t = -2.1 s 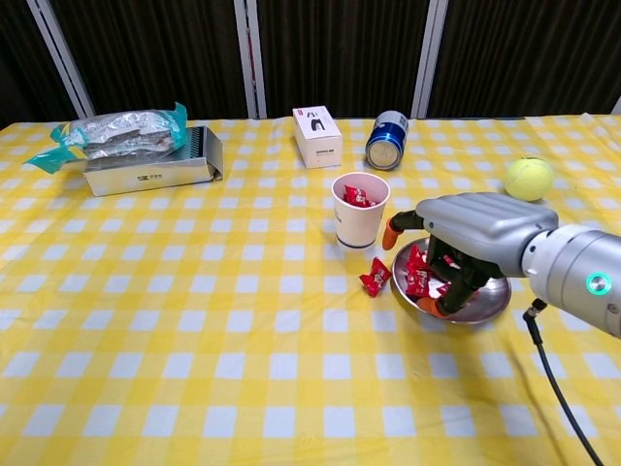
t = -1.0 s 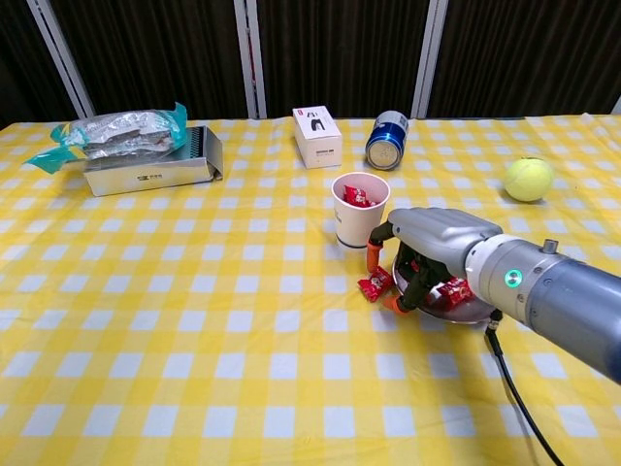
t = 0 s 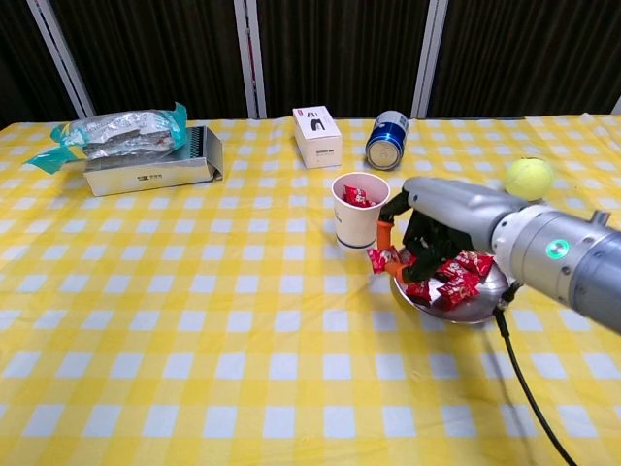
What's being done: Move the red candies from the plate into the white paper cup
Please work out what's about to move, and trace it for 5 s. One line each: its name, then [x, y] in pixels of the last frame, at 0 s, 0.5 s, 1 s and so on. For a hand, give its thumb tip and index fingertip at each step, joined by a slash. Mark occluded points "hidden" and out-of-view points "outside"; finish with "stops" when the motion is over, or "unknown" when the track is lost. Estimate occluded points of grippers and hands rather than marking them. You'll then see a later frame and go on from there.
red wrapped candy: [383, 258] [395, 146] [368, 171] [375, 196] stops
red wrapped candy: [457, 291] [457, 291] [457, 291] [457, 291] [457, 291] [457, 291] [457, 291] [456, 290] [455, 290] [455, 289] [448, 221]
robot hand: [387, 266]/[383, 249] [398, 153]/[397, 137] [370, 177]/[369, 162] [373, 204]/[364, 177] [384, 180]/[373, 142] [466, 221]/[448, 177] [466, 275]/[445, 227] [459, 295]/[444, 254] [460, 305]/[451, 276] [456, 299]/[454, 281] [448, 230]/[447, 213]

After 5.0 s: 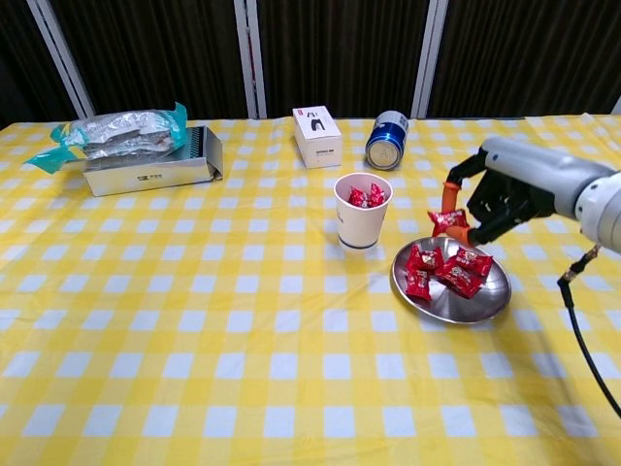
red wrapped candy: [448, 221] [414, 170] [374, 183] [364, 190] stops
red wrapped candy: [424, 259] [424, 259] [424, 259] [424, 259] [424, 259] [424, 259] [424, 259] [421, 263] [428, 282] [429, 264] [425, 207]
red wrapped candy: [418, 284] [418, 284] [418, 284] [418, 284] [418, 284] [418, 284] [418, 284] [418, 284] [421, 298] stops
red wrapped candy: [459, 278] [459, 278] [459, 278] [459, 278] [459, 278] [459, 278] [457, 277] [454, 275] [473, 296] [468, 291] [467, 289]
robot hand: [448, 230]/[447, 213] [414, 177]/[415, 161] [374, 190]/[375, 174] [370, 198]/[367, 180] [398, 200]/[387, 169] [447, 255]/[429, 207] [449, 302]/[430, 249] [441, 303]/[424, 257] [433, 293]/[433, 277] [433, 274]/[436, 259] [428, 218]/[432, 202]

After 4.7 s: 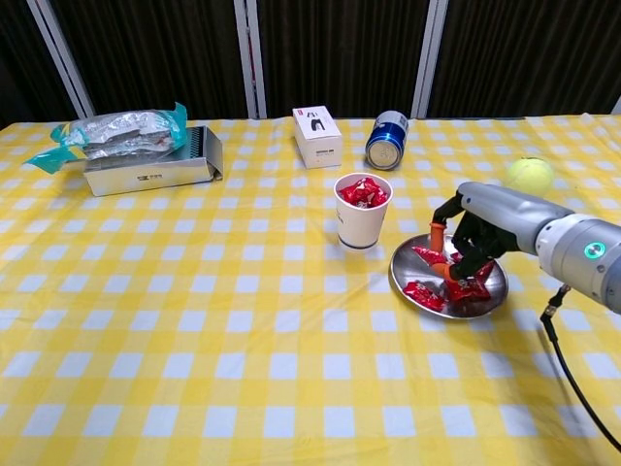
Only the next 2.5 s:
red wrapped candy: [430, 256] [421, 174] [383, 173] [372, 187] [370, 187] [367, 195]
robot hand: [433, 267]/[437, 251] [424, 185]/[429, 169] [387, 183]/[391, 168] [377, 197]/[381, 182] [385, 190]/[378, 166] [397, 189]/[385, 151]

